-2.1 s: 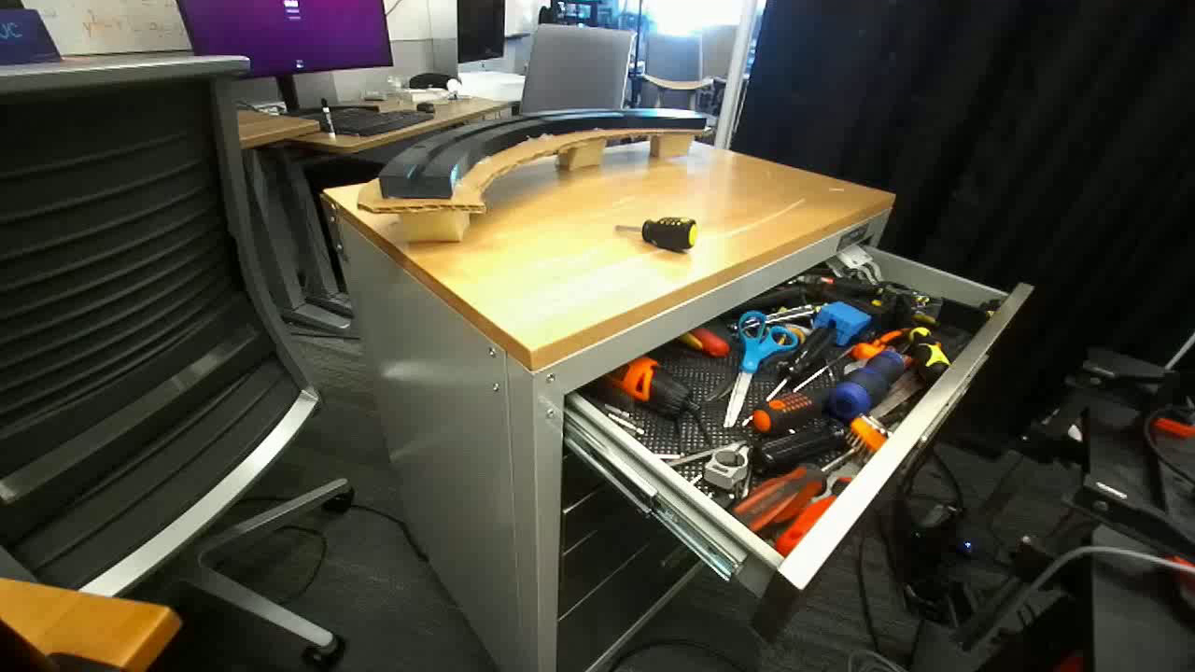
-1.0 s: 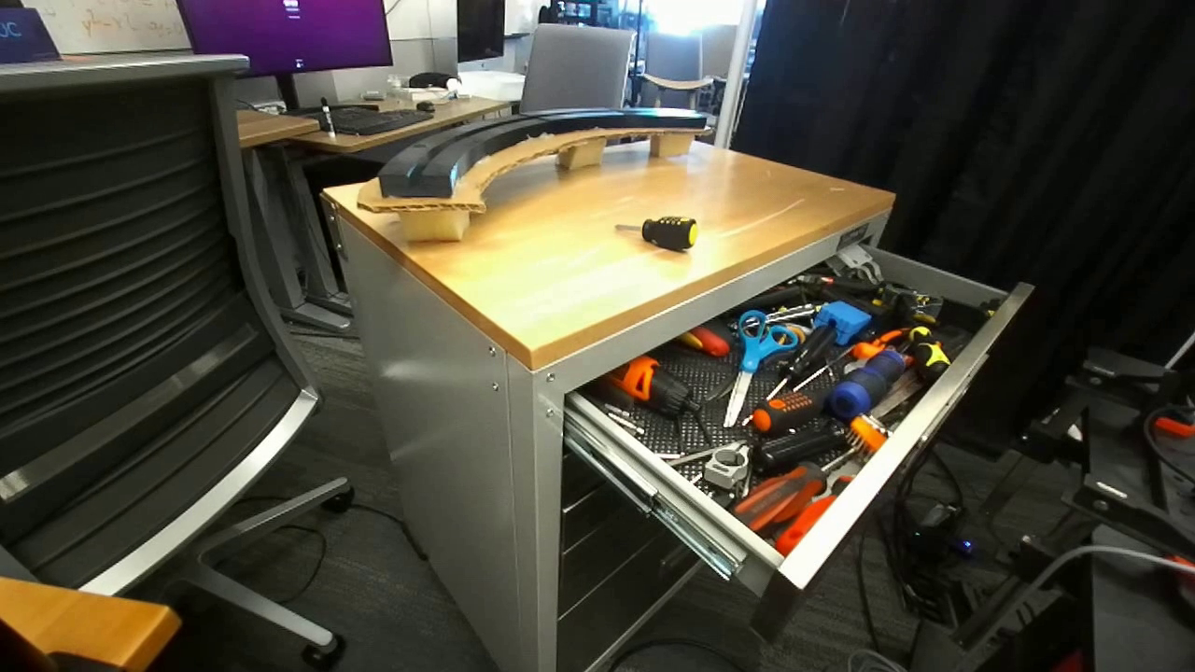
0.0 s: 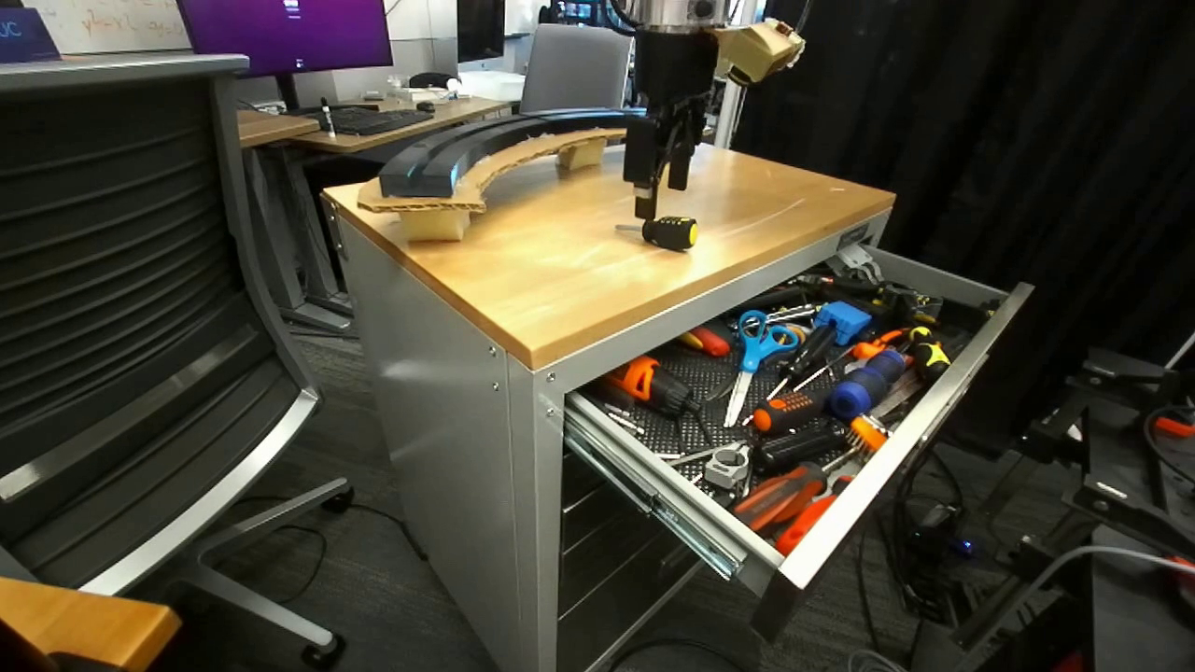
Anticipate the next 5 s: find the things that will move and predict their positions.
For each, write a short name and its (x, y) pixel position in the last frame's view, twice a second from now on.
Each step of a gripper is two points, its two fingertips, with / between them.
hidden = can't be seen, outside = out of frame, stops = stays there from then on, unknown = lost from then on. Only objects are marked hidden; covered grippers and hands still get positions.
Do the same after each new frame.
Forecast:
stubby black and yellow screwdriver: (665, 233) (689, 233) (713, 233) (754, 274) (803, 353) (814, 375) stops
gripper: (675, 191)/(647, 220) (685, 234)/(671, 246) (725, 229)/(718, 236) (769, 261)/(778, 268) (800, 265)/(833, 271) (848, 258)/(882, 277) (941, 278)/(946, 309) (923, 221)/(904, 246) (836, 146)/(832, 156) (807, 298)/(817, 306) (798, 355)/(801, 357)

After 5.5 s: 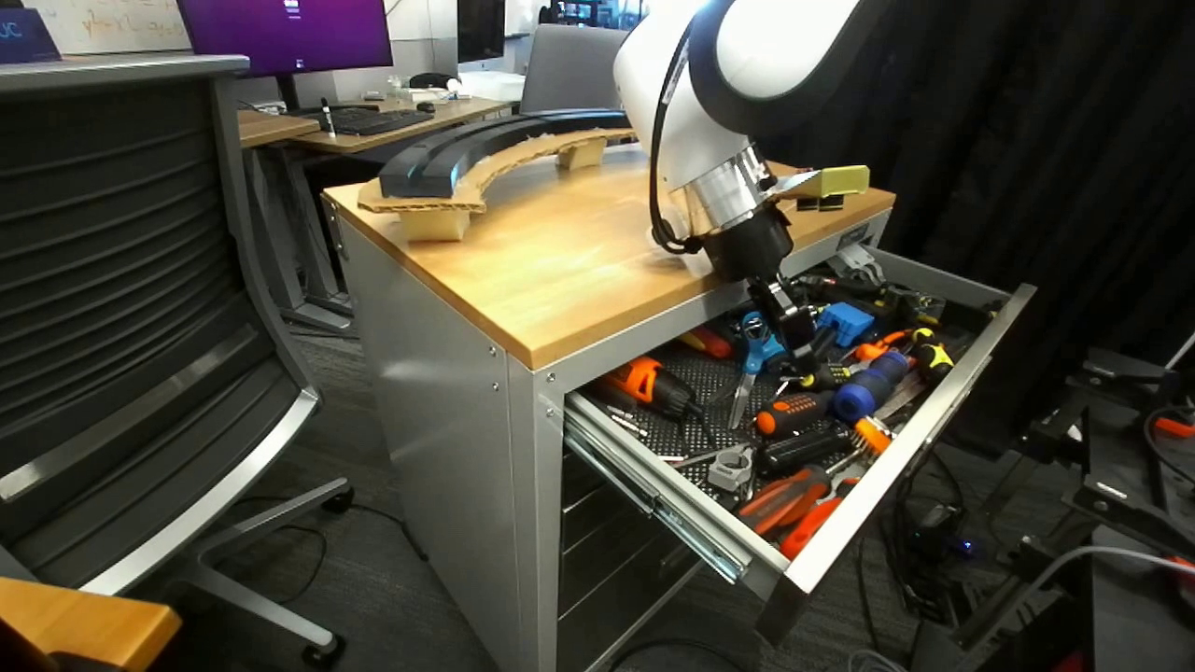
stubby black and yellow screwdriver: (820, 377) (823, 378) (827, 379) (827, 379) (827, 379) (827, 379) (813, 373) (760, 345) hidden hidden hidden
metal tool drawer with black front: (803, 413) (807, 414) (810, 416) (810, 416) (810, 416) (810, 416) (796, 408) (732, 374) (683, 345) (657, 329) (640, 319)
gripper: (809, 371)/(811, 373) (805, 368)/(809, 374) (824, 267)/(831, 287) (945, 236)/(931, 259) (1040, 289)/(1001, 302) (1059, 352)/(1034, 361) (1013, 359)/(1010, 360) (925, 319)/(921, 322) (854, 300)/(851, 304) (820, 290)/(818, 295) (799, 283)/(794, 294)

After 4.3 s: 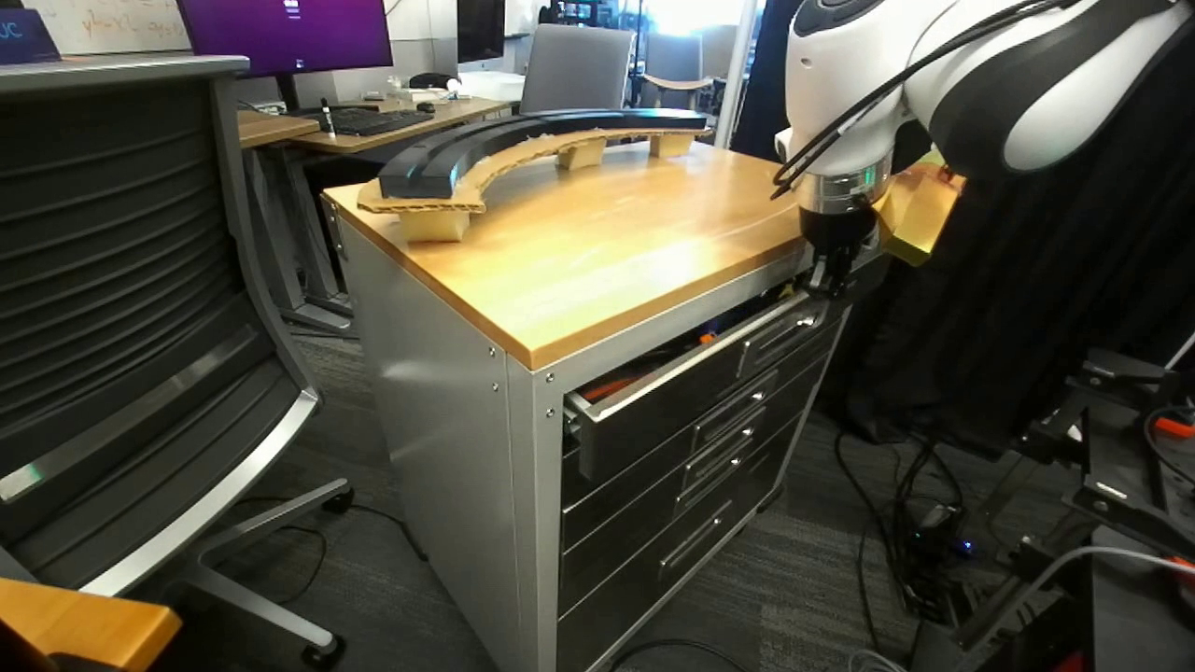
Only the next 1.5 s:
metal tool drawer with black front: (665, 334) (642, 320) stops
gripper: (833, 295)/(831, 300) (802, 289)/(799, 295) (808, 234)/(791, 262) (798, 65)/(761, 92)

